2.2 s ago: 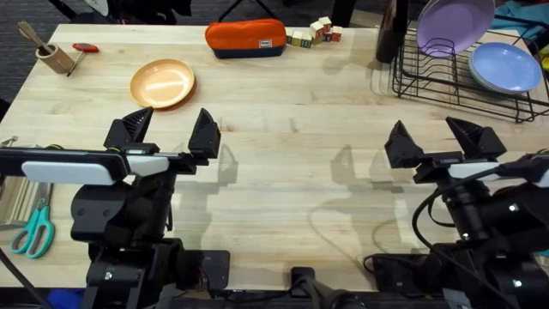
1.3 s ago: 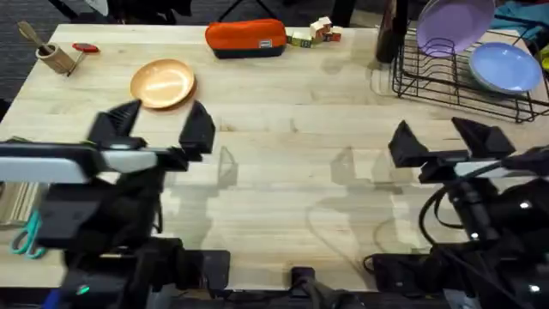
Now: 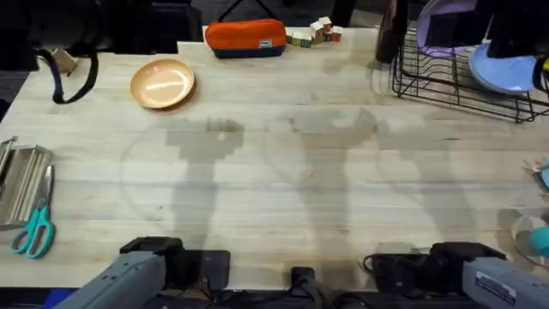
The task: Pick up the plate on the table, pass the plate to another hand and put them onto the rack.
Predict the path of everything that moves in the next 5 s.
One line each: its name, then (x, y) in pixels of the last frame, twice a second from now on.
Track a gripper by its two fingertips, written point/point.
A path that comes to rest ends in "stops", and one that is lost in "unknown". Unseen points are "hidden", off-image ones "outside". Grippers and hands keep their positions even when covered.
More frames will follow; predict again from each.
orange plate: (162, 83) (162, 83) (162, 83) (162, 83) (162, 83) (162, 83) (160, 83) (154, 81) (156, 83) (156, 82) (142, 69)
robot's left gripper: (126, 29)/(184, 29) (82, 39)/(142, 33) (62, 64)/(112, 49) (77, 71)/(117, 56) (88, 77)/(125, 63) (107, 96)/(139, 83) (111, 100)/(140, 88) (122, 98)/(132, 93) (126, 94)/(128, 93) (121, 85)/(121, 85) (102, 56)/(102, 56)

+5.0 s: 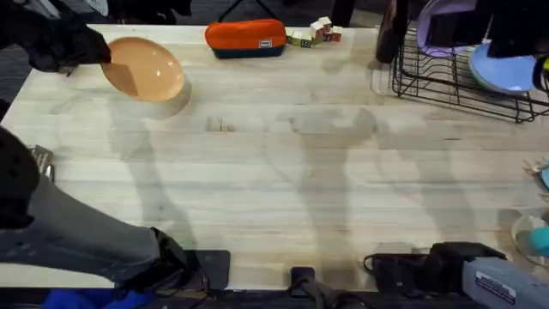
orange plate: (142, 69) (177, 54) (213, 48) (245, 47) (252, 48) (252, 48) (258, 47) (265, 46) stops
robot's left gripper: (102, 56)/(102, 56) (125, 25)/(125, 25) (179, 26)/(179, 26) (210, 27)/(210, 27) (215, 28)/(215, 28) (215, 28)/(215, 28) (219, 27)/(219, 27) (228, 25)/(228, 25) stops
robot's right gripper: (437, 26)/(497, 21) (437, 25)/(497, 21) (440, 17)/(493, 30) (415, 11)/(452, 36) (371, 23)/(401, 52) (365, 23)/(395, 54) (355, 26)/(386, 56) (315, 50)/(344, 69) (315, 43)/(335, 64) (319, 46)/(334, 70) (299, 53)/(320, 74)

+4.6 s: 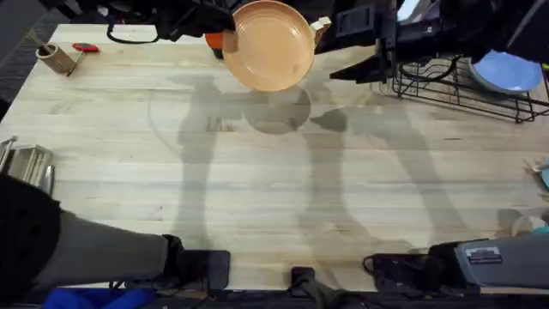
orange plate: (269, 45) (269, 47) (269, 48) (269, 48) (269, 48) (268, 48) (267, 48) (268, 59) (279, 62) (336, 43) (404, 20)
robot's left gripper: (230, 24)/(230, 24) (230, 26)/(230, 26) (230, 26)/(230, 26) (230, 27)/(230, 27) (230, 27)/(230, 27) (230, 27)/(230, 27) (230, 27)/(230, 27) (217, 38)/(245, 14) (208, 35)/(239, 8) outside outside
robot's right gripper: (317, 46)/(332, 70) (295, 55)/(318, 75) (305, 37)/(334, 58) (299, 45)/(334, 60) (297, 45)/(331, 60) (301, 49)/(318, 57) (309, 53)/(309, 53) (309, 54)/(309, 54) (317, 51)/(317, 51) (345, 30)/(345, 30) outside

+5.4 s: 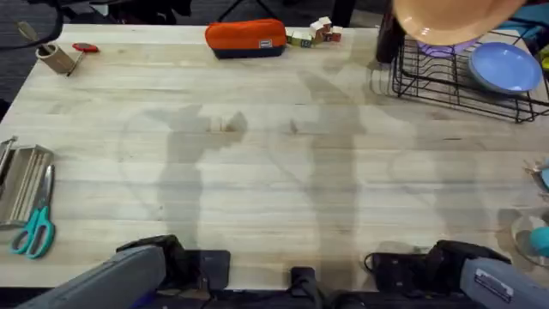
orange plate: (458, 2) (525, 0) (525, 2) (501, 4) (480, 26) (463, 45) (460, 55) (458, 65) stops
robot's right gripper: outside outside outside outside outside (473, 14)/(473, 14) (466, 29)/(466, 29) (459, 39)/(460, 36) (458, 43)/(461, 32) (463, 33)/(468, 19) (469, 39)/(482, 12)

